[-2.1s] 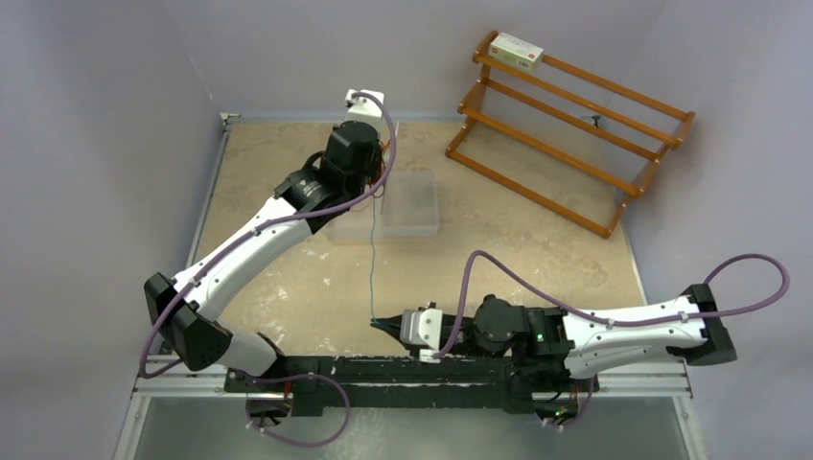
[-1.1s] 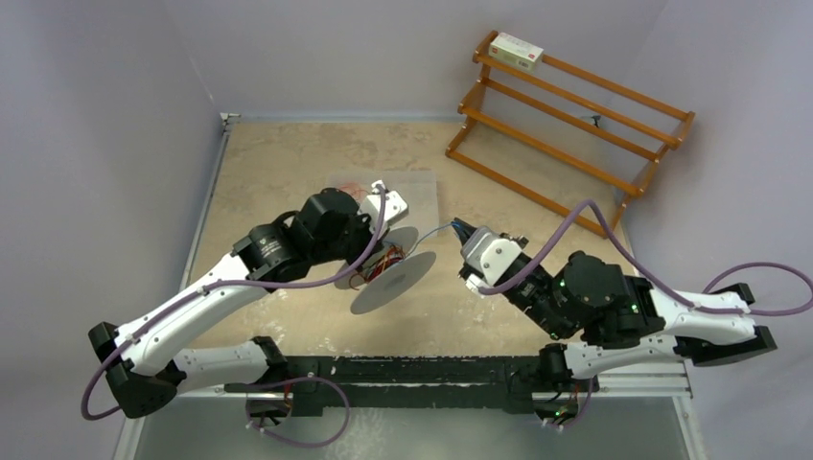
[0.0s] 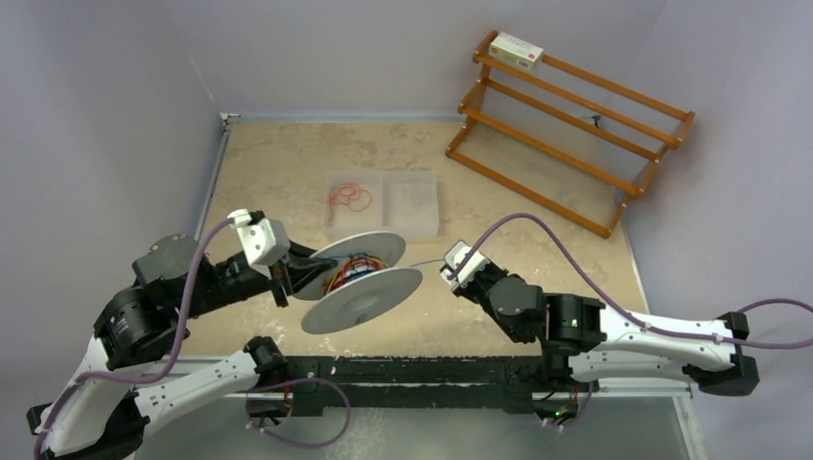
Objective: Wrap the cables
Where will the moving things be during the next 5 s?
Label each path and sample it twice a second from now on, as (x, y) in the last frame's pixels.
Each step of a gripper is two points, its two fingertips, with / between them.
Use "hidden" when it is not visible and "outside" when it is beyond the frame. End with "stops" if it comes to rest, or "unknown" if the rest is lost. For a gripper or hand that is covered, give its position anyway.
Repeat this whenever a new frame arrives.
white cable spool: (356, 282) (356, 242) (374, 202) (376, 187) (373, 187) (373, 193) (391, 212) (397, 231) (397, 243) (399, 269) (406, 295)
thin blue cable: (390, 266) (377, 230) (370, 227) (363, 217) (360, 214) (362, 219) (378, 225) (385, 225) (390, 228) (398, 247) (408, 269)
robot's left gripper: (338, 257)/(339, 260) (331, 218)/(333, 220) (353, 178)/(356, 179) (351, 173)/(354, 173) (345, 169)/(348, 169) (352, 181)/(355, 181) (372, 193)/(374, 193) (378, 207)/(381, 207) (382, 217)/(384, 218) (397, 241)/(399, 243) (409, 272)/(410, 274)
robot's right gripper: (458, 253)/(458, 253) (423, 266)/(423, 266) (385, 265)/(385, 265) (373, 246)/(373, 246) (355, 226)/(355, 226) (360, 232)/(360, 232) (377, 234)/(380, 231) (385, 220)/(386, 220) (396, 220)/(396, 220) (412, 243)/(412, 243) (425, 268)/(425, 268)

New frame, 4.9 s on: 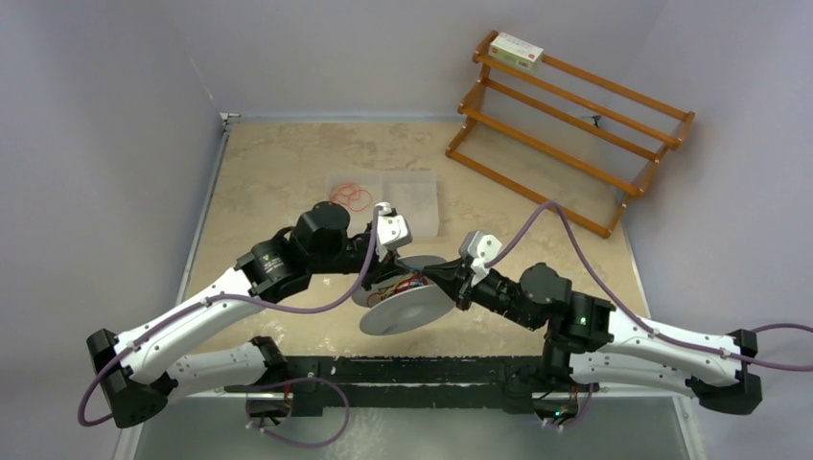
white cable spool: (405, 295) (409, 298) (419, 302) (422, 297) (423, 299) (421, 296) (416, 291) (408, 286) (401, 283) (403, 280) (394, 281)
robot's left gripper: (408, 269)/(409, 271) (412, 277)/(412, 279) (419, 276)/(420, 278) (412, 267)/(414, 269) (407, 274)/(408, 274) (403, 275)/(405, 275) (387, 273)/(394, 272) (370, 274)/(385, 273) (362, 272)/(372, 271) (371, 262)/(374, 262) (357, 268)/(364, 267)
robot's right gripper: (424, 266)/(424, 266) (426, 268)/(426, 268) (430, 264)/(430, 264) (424, 244)/(424, 244) (424, 241)/(424, 241) (429, 245)/(435, 241) (433, 238)/(440, 233) (435, 236)/(443, 232) (435, 234)/(441, 231) (431, 235)/(437, 231) (417, 243)/(423, 238)

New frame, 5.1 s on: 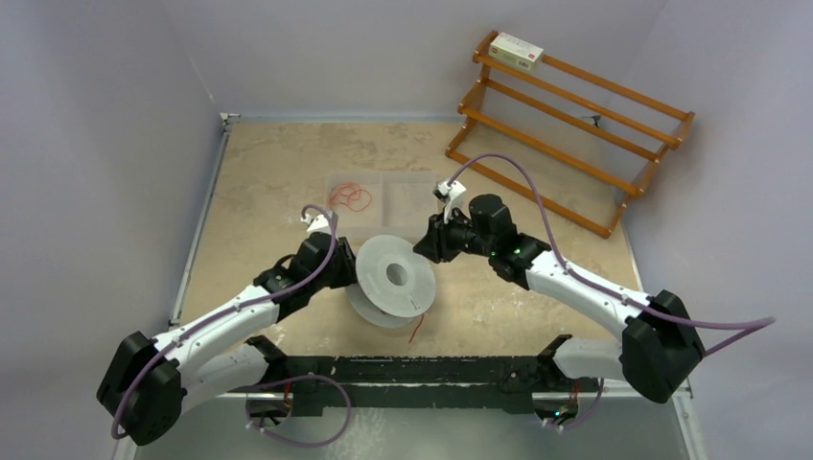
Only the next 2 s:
white cable spool: (391, 281) (395, 283) (403, 282) stops
robot's left gripper: (353, 270)/(361, 268) (347, 277)/(361, 275) (331, 282)/(345, 279) (326, 258)/(346, 254) (302, 220)/(343, 218)
robot's right gripper: (414, 247)/(420, 242) (410, 249)/(416, 244) (409, 248)/(416, 243) (413, 245)/(420, 239) (427, 232)/(460, 222)

